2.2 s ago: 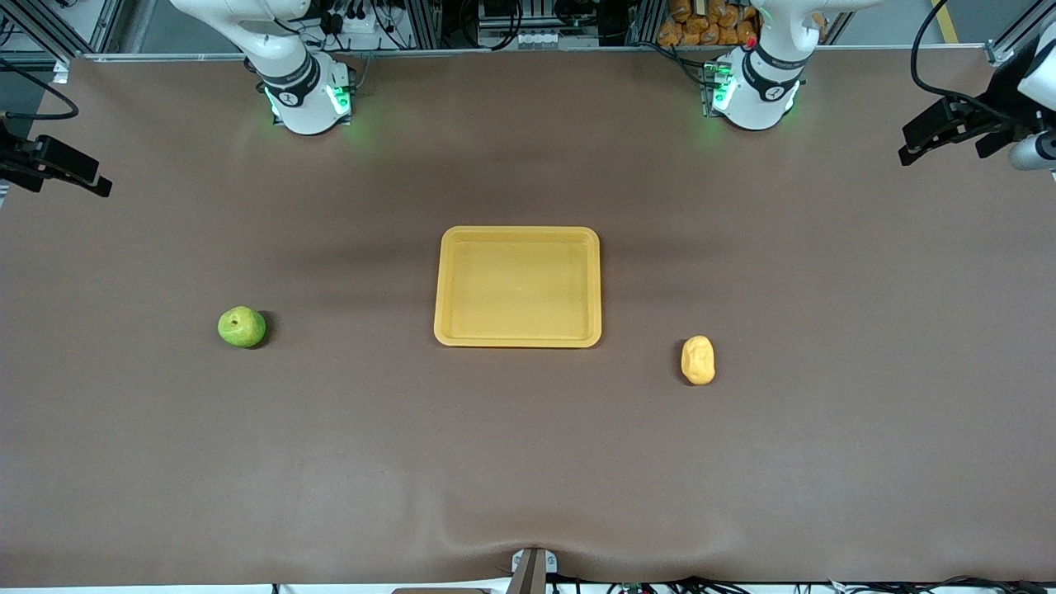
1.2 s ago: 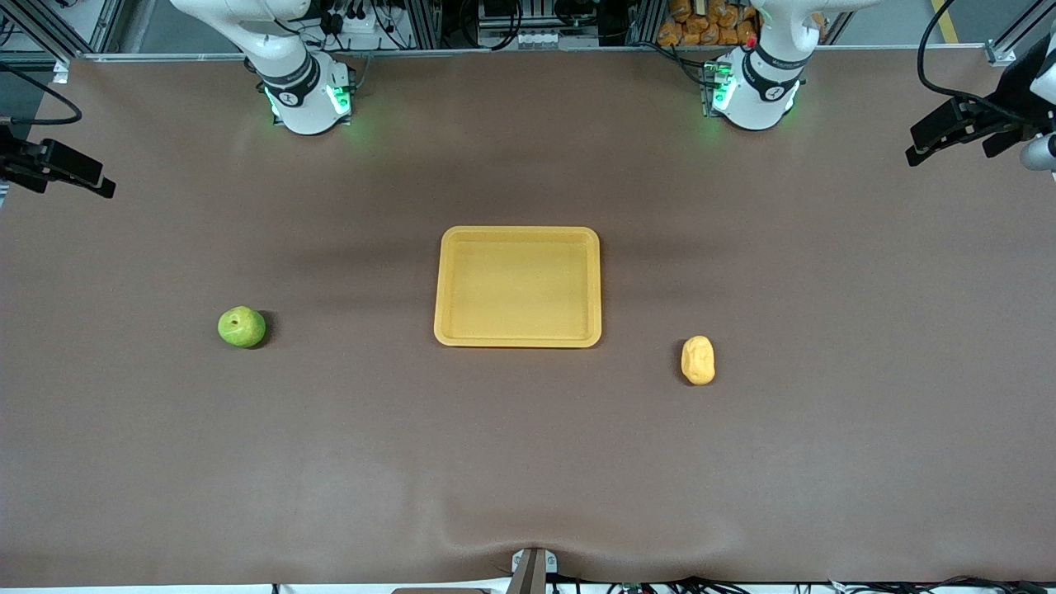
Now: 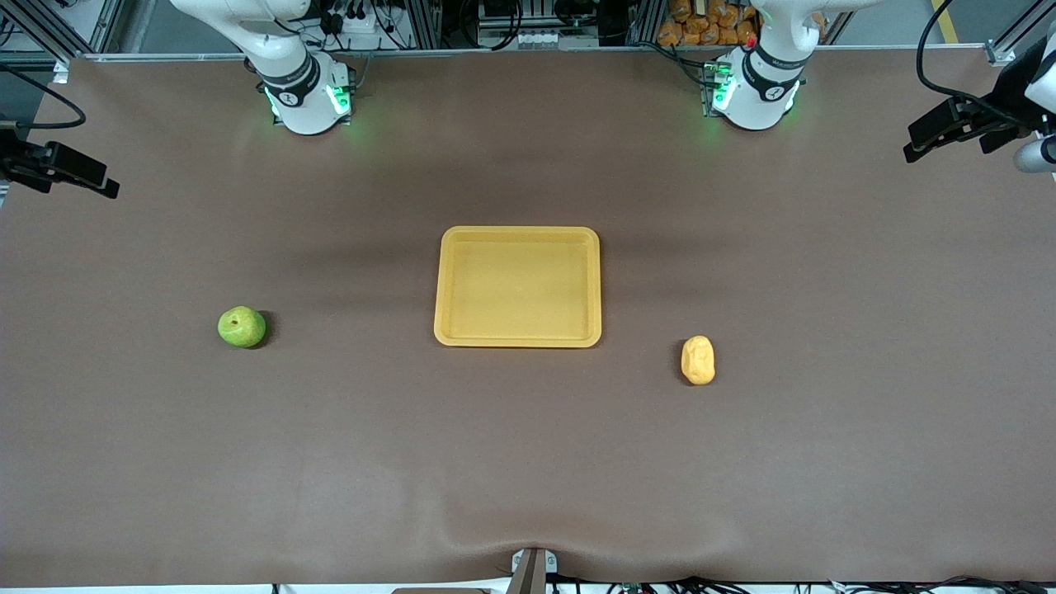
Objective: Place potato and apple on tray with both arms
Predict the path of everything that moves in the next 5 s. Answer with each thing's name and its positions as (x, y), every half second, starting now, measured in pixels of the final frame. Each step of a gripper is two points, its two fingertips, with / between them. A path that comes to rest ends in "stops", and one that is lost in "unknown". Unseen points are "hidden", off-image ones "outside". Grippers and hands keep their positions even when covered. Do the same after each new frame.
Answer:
robot's left gripper: (914, 161)/(987, 150) (914, 161)/(987, 150) (912, 164)/(984, 153) (908, 170)/(979, 159) (887, 192)/(956, 184) (851, 235)/(915, 232) (802, 273)/(860, 276) (760, 308)/(813, 312) (722, 336)/(770, 335) (708, 347)/(753, 344) (698, 360)/(737, 355)
robot's right gripper: (54, 187)/(115, 192) (64, 196)/(124, 200) (80, 225)/(139, 229) (131, 288)/(183, 291) (170, 323)/(219, 325) (182, 328)/(228, 330) (188, 331)/(232, 331) (201, 338)/(243, 340) (212, 337)/(252, 340) (218, 331)/(257, 333) (226, 330)/(260, 332)

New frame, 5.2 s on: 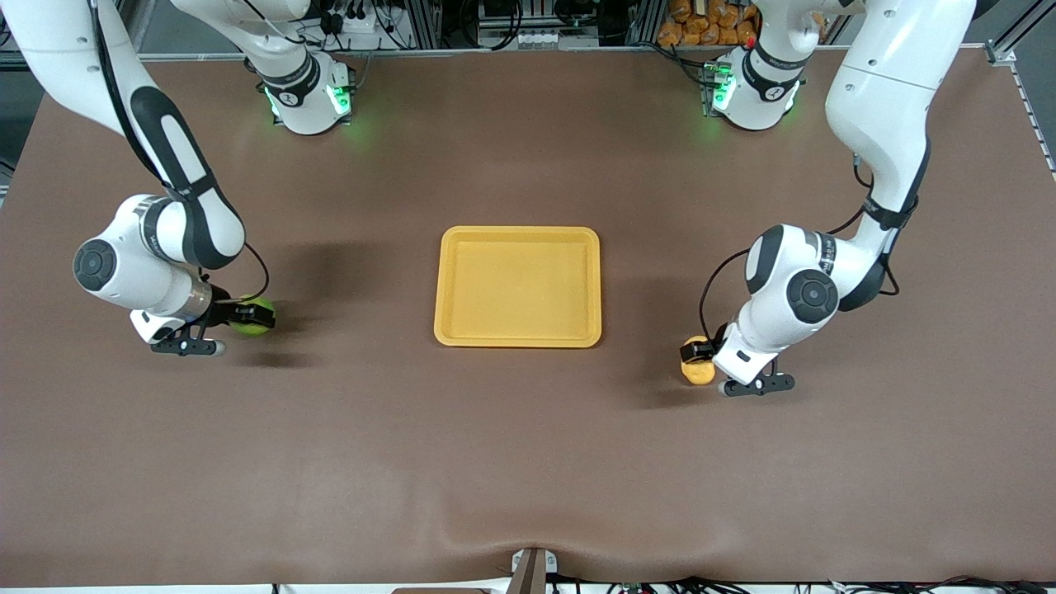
green apple: (251, 315) (336, 299) (420, 272) (460, 279) stops
yellow potato: (698, 360) (696, 361) (708, 347) (679, 317) hidden hidden hidden hidden hidden hidden (579, 290)
robot's left gripper: (694, 363)/(731, 358) (690, 367)/(713, 364) (701, 351)/(727, 348) (674, 322)/(700, 318) (623, 297)/(648, 291) (587, 284)/(611, 277) (566, 288)/(588, 279) (573, 298)/(596, 291) (562, 297)/(600, 285) (572, 314)/(615, 299) (663, 311)/(718, 291)
robot's right gripper: (235, 322)/(269, 323) (319, 303)/(353, 309) (404, 275)/(439, 286) (444, 278)/(478, 285) (440, 281)/(479, 291) (374, 297)/(412, 312) (269, 304)/(309, 314) (140, 249)/(193, 253) (91, 205)/(151, 210) (83, 201)/(144, 209) (80, 206)/(144, 214)

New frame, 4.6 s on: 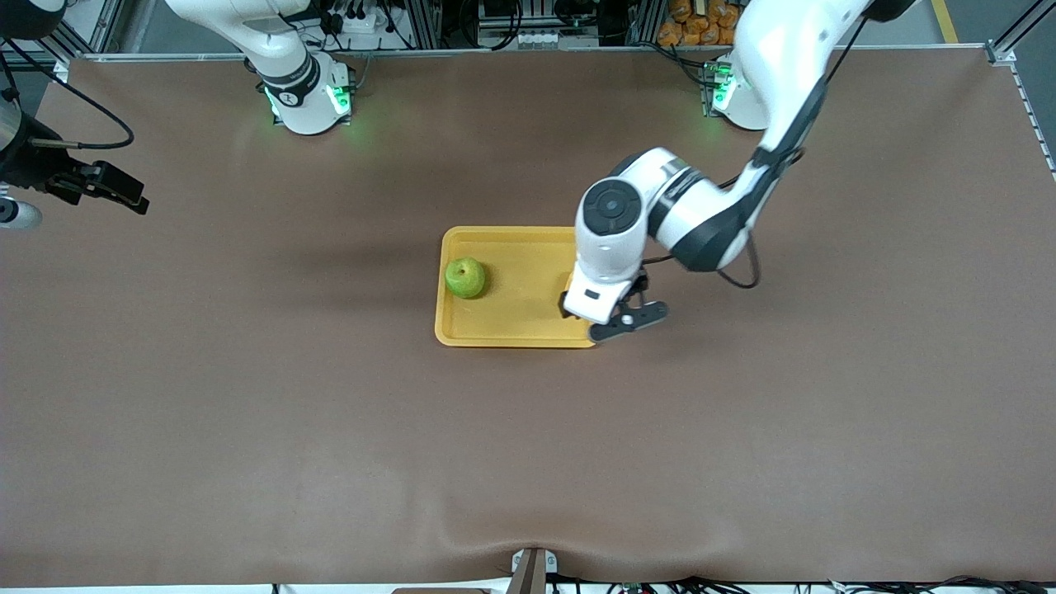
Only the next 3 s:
robot's left gripper: (585, 317)/(630, 300) (687, 308)/(745, 289) (799, 271)/(867, 255) (872, 233)/(948, 226) (908, 172)/(984, 169) (912, 139)/(989, 135) (920, 144)/(997, 139)
robot's right gripper: (81, 200)/(143, 208) (78, 208)/(142, 217) (77, 217)/(141, 226) (92, 217)/(150, 225) (86, 216)/(144, 224) (66, 214)/(124, 225) (68, 215)/(126, 225)

